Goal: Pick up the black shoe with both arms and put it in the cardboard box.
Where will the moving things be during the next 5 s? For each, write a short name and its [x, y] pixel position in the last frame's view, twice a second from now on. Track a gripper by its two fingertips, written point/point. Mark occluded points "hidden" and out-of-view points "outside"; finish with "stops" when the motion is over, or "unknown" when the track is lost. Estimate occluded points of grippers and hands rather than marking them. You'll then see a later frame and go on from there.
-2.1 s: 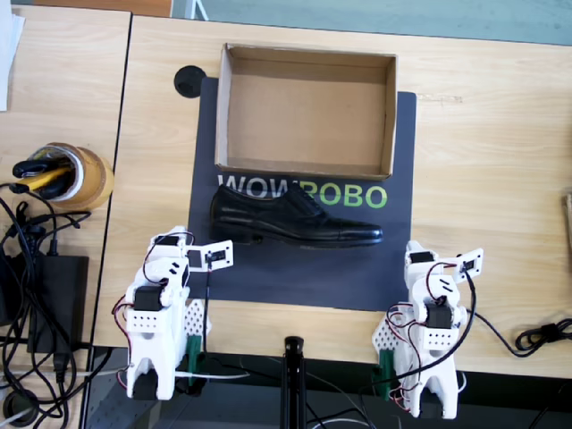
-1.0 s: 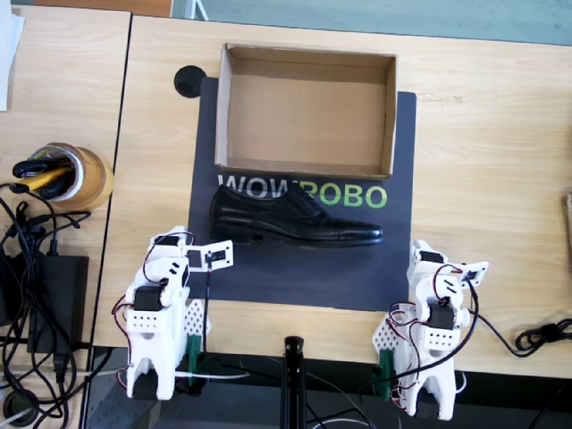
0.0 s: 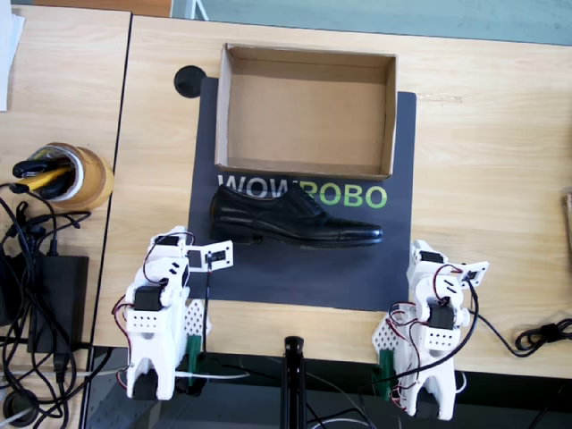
robot's left gripper: [188, 223]/[188, 223] [188, 223]/[188, 223] [188, 220]/[188, 220] [181, 209]/[181, 209] [190, 205]/[190, 205] [210, 206]/[210, 206] [219, 211]/[219, 211] [225, 215]/[225, 215] [221, 221]/[217, 232] [221, 229]/[208, 271] [228, 243]/[210, 303]
robot's right gripper: [419, 245]/[419, 245] [419, 245]/[419, 245] [431, 239]/[431, 239] [442, 237]/[442, 237] [429, 238]/[429, 238] [395, 232]/[395, 232] [378, 229]/[378, 229] [379, 230]/[379, 230] [384, 237]/[380, 230] [386, 242]/[372, 214] [385, 255]/[367, 224]

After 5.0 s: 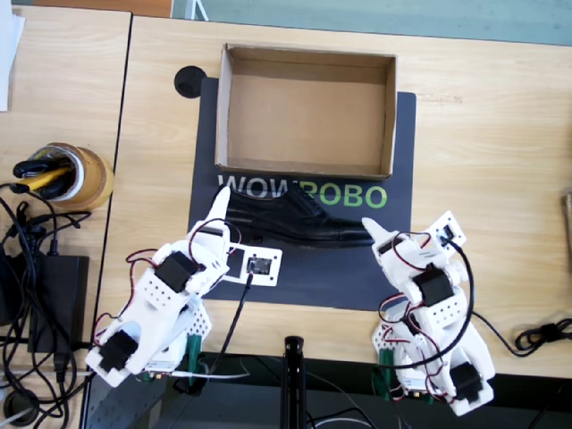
black leather shoe: [293, 219] [293, 219] [293, 219] [293, 219] [294, 221] [297, 224] [300, 221] [303, 198] [307, 167] [307, 142] [307, 118]
robot's left gripper: [228, 243]/[210, 303] [229, 241]/[209, 310] [239, 232]/[218, 298] [236, 239]/[213, 302] [242, 243]/[223, 285] [247, 246]/[231, 277] [250, 241]/[232, 272] [247, 212]/[231, 243] [246, 172]/[235, 203] [248, 137]/[241, 169] [248, 120]/[242, 152]
robot's right gripper: [385, 255]/[367, 224] [380, 261]/[357, 225] [375, 264]/[346, 223] [369, 260]/[340, 223] [367, 257]/[346, 230] [364, 258]/[354, 245] [367, 253]/[357, 240] [369, 229]/[361, 216] [377, 193]/[371, 179] [379, 158]/[375, 144] [374, 139]/[371, 125]

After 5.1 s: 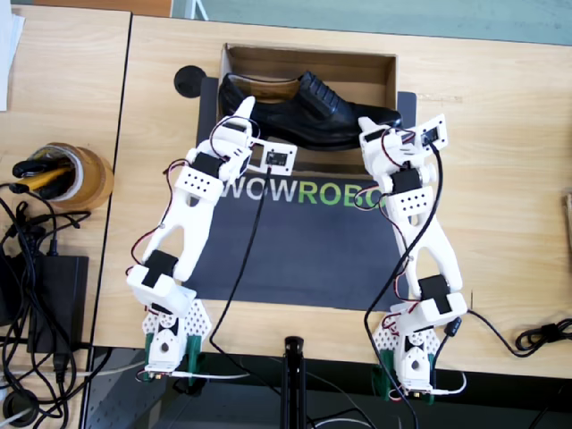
black leather shoe: [307, 113] [304, 113] [304, 114] [303, 114] [303, 113] [305, 129] [307, 139] stops
robot's left gripper: [247, 120]/[241, 152] [243, 119]/[237, 150] [243, 123]/[237, 153] [242, 128]/[235, 159] [227, 131]/[224, 172] [224, 130]/[221, 174] [227, 133]/[225, 141] [206, 153]/[206, 153] [157, 185]/[157, 185] [138, 232]/[138, 232] [149, 240]/[149, 240]
robot's right gripper: [373, 139]/[370, 124] [368, 139]/[365, 125] [367, 141]/[365, 128] [368, 142]/[364, 123] [374, 146]/[369, 110] [377, 151]/[372, 114] [379, 151]/[378, 143] [400, 159]/[400, 159] [454, 196]/[455, 196] [485, 269]/[485, 268] [476, 300]/[476, 300]

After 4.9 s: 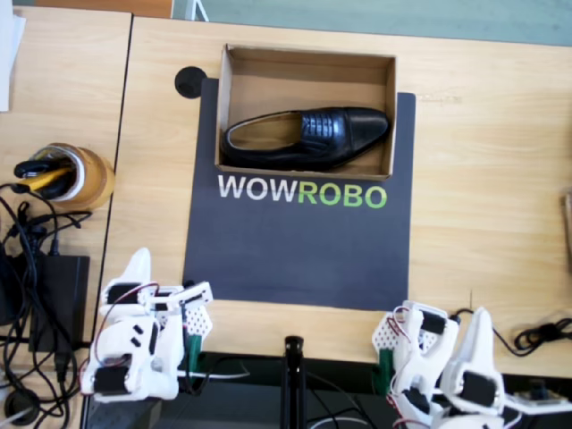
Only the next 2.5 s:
robot's left gripper: [148, 241]/[148, 241] [157, 227]/[157, 227] [174, 222]/[174, 222] [182, 226]/[182, 226] stops
robot's right gripper: [477, 298]/[477, 298] [469, 283]/[469, 283] [445, 243]/[445, 243] [422, 241]/[422, 241] stops

